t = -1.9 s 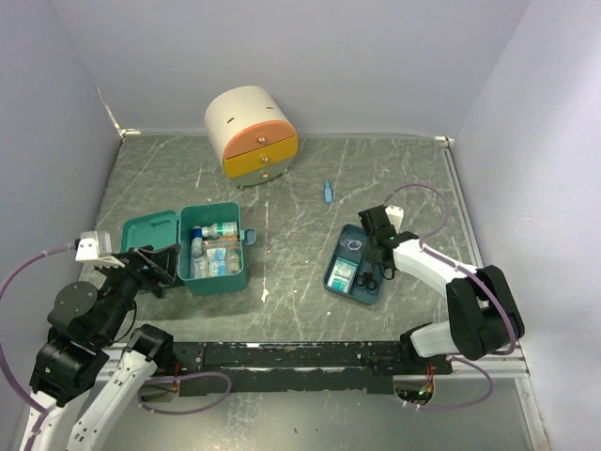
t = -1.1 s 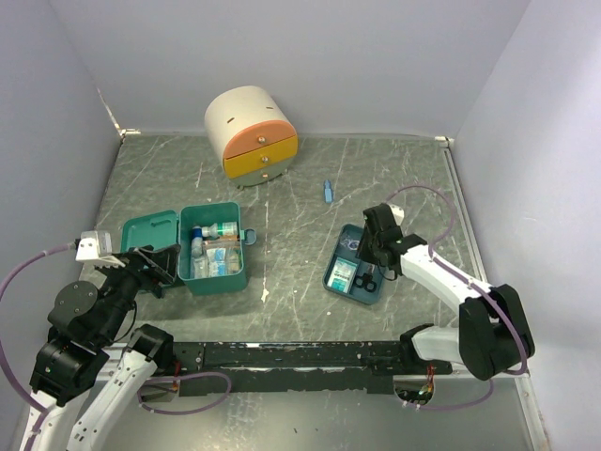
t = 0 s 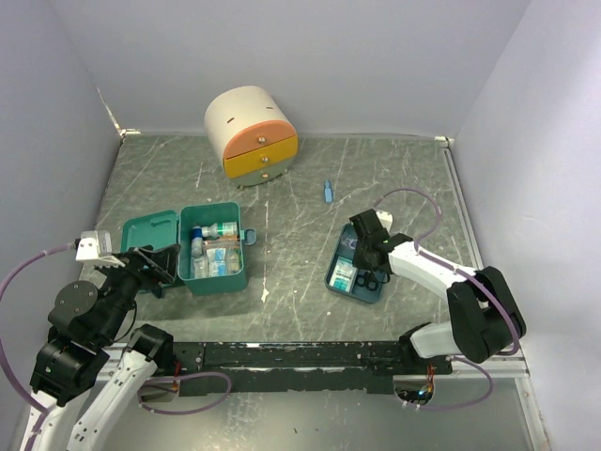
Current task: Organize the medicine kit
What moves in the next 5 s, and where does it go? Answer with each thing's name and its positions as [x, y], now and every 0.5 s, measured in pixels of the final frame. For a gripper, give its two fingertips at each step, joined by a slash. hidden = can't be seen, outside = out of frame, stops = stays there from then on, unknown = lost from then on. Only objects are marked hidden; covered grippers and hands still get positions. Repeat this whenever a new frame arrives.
teal medicine box with hinged lid: [190, 249] [190, 249] [190, 249] [190, 249] [192, 249] [205, 248] [218, 247] [238, 253] [256, 257] [262, 258] [262, 258]
blue divided tray with scissors and packet: [359, 264] [360, 262] [366, 255] [366, 253] [367, 251] [369, 248] [370, 244] [363, 235] [339, 228] [312, 228] [290, 244]
robot's left gripper: [150, 245]/[176, 242] [150, 245]/[176, 242] [157, 242]/[185, 238] [169, 243]/[200, 234] [179, 245]/[199, 239] [200, 243]/[206, 242] [206, 240]/[208, 240] [234, 249]/[239, 249] [249, 254]/[254, 253] [231, 240]/[238, 239] [183, 236]/[196, 236]
robot's right gripper: [358, 263]/[362, 264] [361, 262]/[362, 263] [365, 256]/[367, 257] [366, 255]/[367, 255] [366, 253]/[367, 254] [369, 252]/[370, 252] [371, 248]/[372, 248] [367, 230]/[368, 230] [341, 223]/[342, 223] [311, 227]/[313, 227] [288, 241]/[290, 241]

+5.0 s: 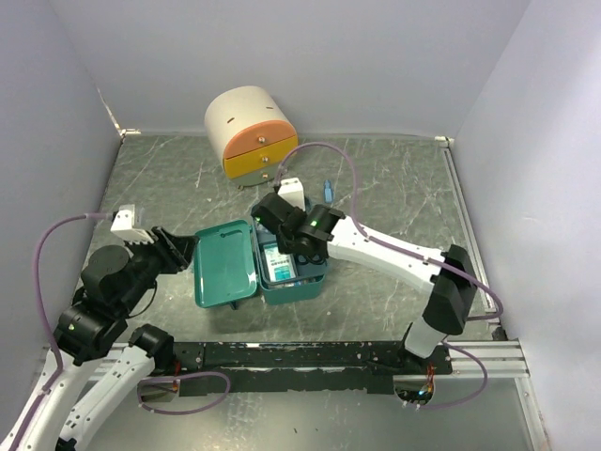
robot's left gripper: [184, 236]/[197, 236] [182, 239]/[196, 238] [182, 239]/[196, 238] [184, 239]/[198, 238] [184, 239]/[198, 238] [183, 239]/[202, 237] [177, 245]/[207, 238] [175, 265]/[199, 250] [188, 263]/[203, 252] [193, 264]/[204, 258] [194, 260]/[208, 254]
robot's right gripper: [289, 241]/[290, 240] [289, 245]/[290, 245] [288, 247]/[290, 247] [288, 248]/[289, 248] [288, 250]/[289, 250] [286, 250]/[294, 249] [306, 231]/[318, 230] [325, 234]/[339, 234] [314, 234]/[323, 234] [314, 240]/[319, 240] [317, 239]/[321, 239]

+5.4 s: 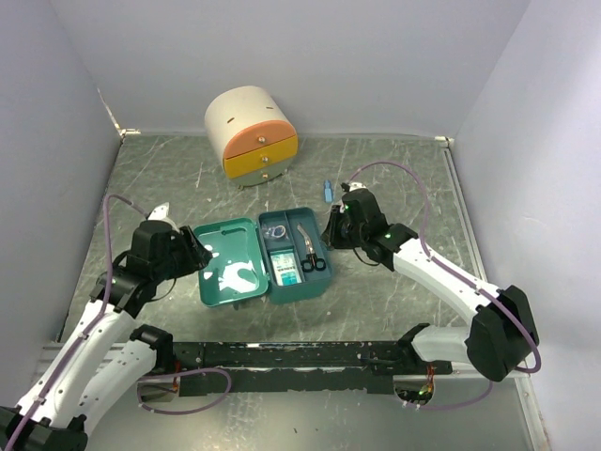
teal medicine box with hinged lid: [264, 258] [263, 259] [262, 259] [265, 257] [281, 255] [284, 253] [287, 252] [288, 255] [286, 258] [265, 258] [259, 258]
robot's left gripper: [197, 259]/[212, 254] [194, 256]/[209, 252] [192, 256]/[208, 252] [200, 242]/[216, 239] [235, 216]/[245, 215] [256, 206]/[262, 204] [265, 209]/[270, 205] [239, 213]/[253, 210] [240, 246]/[254, 240] [226, 249]/[243, 245] [222, 248]/[240, 246]
robot's right gripper: [320, 238]/[325, 238] [320, 238]/[324, 238] [315, 238]/[321, 239] [317, 240]/[323, 240] [315, 242]/[321, 243] [314, 242]/[321, 243] [314, 228]/[323, 227] [314, 234]/[328, 233] [311, 247]/[316, 246] [287, 250]/[291, 250] [294, 242]/[315, 243]

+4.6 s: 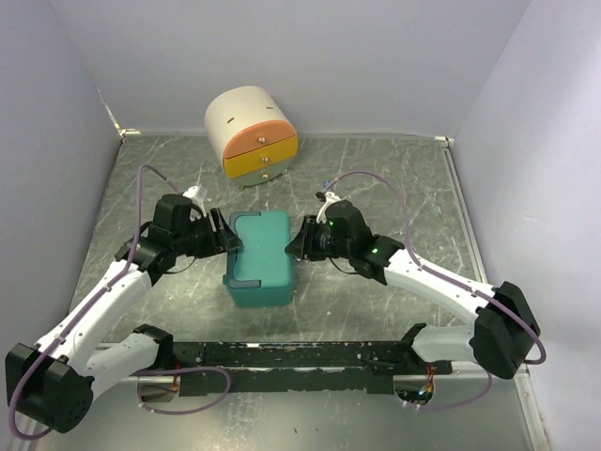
robot's right gripper: [287, 249]/[293, 249] [293, 243]/[317, 244] [284, 248]/[310, 250] [284, 244]/[305, 252] [286, 244]/[297, 249] [284, 245]/[304, 253] [278, 248]/[294, 257] [282, 250]/[296, 258] [287, 248]/[299, 253] [290, 247]/[299, 249] [297, 246]/[312, 249]

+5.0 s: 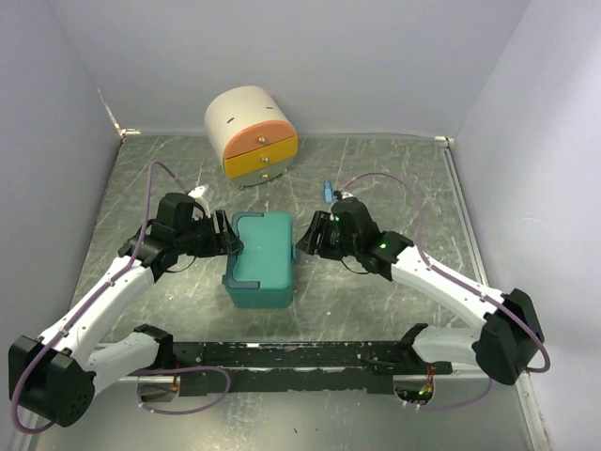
teal medicine box with hinged lid: [259, 259] [259, 259] [259, 259] [259, 259] [257, 259] [255, 259] [256, 259] [257, 258] [265, 256] [271, 256] [271, 256]
robot's left gripper: [222, 247]/[241, 245] [222, 247]/[241, 245] [223, 247]/[241, 245] [223, 247]/[241, 245] [223, 247]/[242, 245] [223, 247]/[241, 245] [224, 246]/[241, 245] [229, 242]/[237, 241] [239, 240]/[249, 237] [170, 221]/[201, 217] [87, 251]/[124, 246]
robot's right gripper: [298, 245]/[312, 249] [317, 249]/[326, 250] [303, 250]/[309, 250] [299, 254]/[303, 253] [298, 251]/[302, 250] [291, 251]/[296, 250] [302, 257]/[308, 256] [293, 253]/[297, 253] [308, 246]/[313, 246] [341, 227]/[375, 232] [395, 215]/[433, 228]

